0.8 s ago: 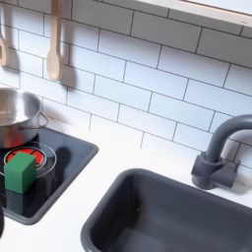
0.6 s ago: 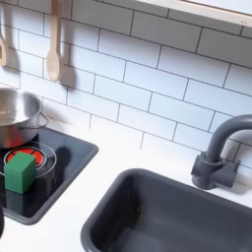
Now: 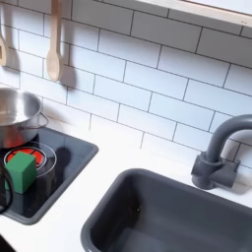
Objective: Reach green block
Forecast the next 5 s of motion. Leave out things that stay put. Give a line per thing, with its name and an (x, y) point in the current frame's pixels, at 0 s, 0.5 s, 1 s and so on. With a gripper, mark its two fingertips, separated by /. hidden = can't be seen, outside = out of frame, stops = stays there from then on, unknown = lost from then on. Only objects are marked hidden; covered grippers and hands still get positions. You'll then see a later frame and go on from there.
gripper: outside outside/(13, 248) outside/(18, 215) outside/(19, 191) outside/(23, 172) outside/(19, 161) outside/(23, 154) outside/(26, 151) outside/(25, 150) outside/(27, 154) outside/(30, 157)

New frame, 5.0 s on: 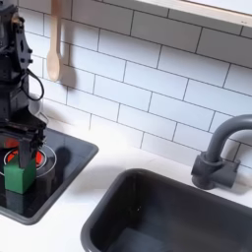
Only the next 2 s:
gripper: outside/(30, 157) (5, 150)/(38, 159) (12, 153)/(43, 162) (13, 158)/(44, 167) (14, 168)/(44, 177)

